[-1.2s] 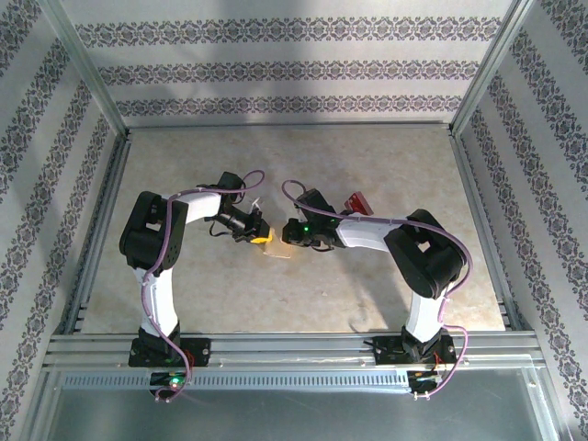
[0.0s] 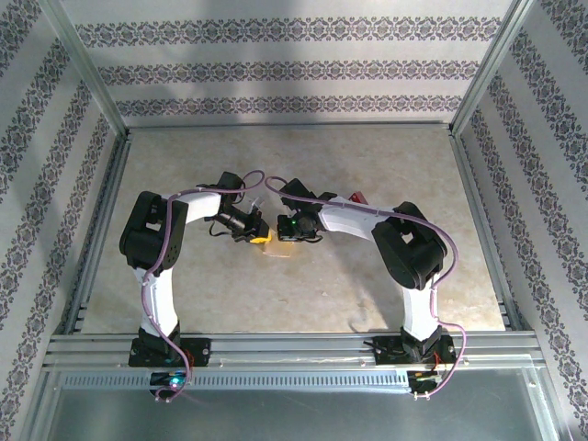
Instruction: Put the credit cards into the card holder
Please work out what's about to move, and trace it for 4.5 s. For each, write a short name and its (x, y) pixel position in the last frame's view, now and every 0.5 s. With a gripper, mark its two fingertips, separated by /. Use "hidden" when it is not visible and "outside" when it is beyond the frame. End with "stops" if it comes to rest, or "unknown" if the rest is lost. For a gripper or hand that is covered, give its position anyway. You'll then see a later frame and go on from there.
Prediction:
robot's left gripper: (269, 240)/(270, 240) (269, 240)/(270, 239) (269, 237)/(270, 237) (264, 239)/(273, 235) (229, 216)/(254, 217) (181, 212)/(210, 214) (183, 210)/(211, 214) (180, 203)/(209, 206) (177, 209)/(206, 211) (175, 207)/(204, 208)
robot's right gripper: (283, 237)/(285, 237) (288, 222)/(296, 222) (330, 233)/(348, 232) (345, 239)/(373, 239) (362, 223)/(396, 225) (394, 215)/(428, 220) (396, 215)/(427, 221) (389, 203)/(419, 206) (382, 198)/(413, 200) (384, 198)/(415, 200)

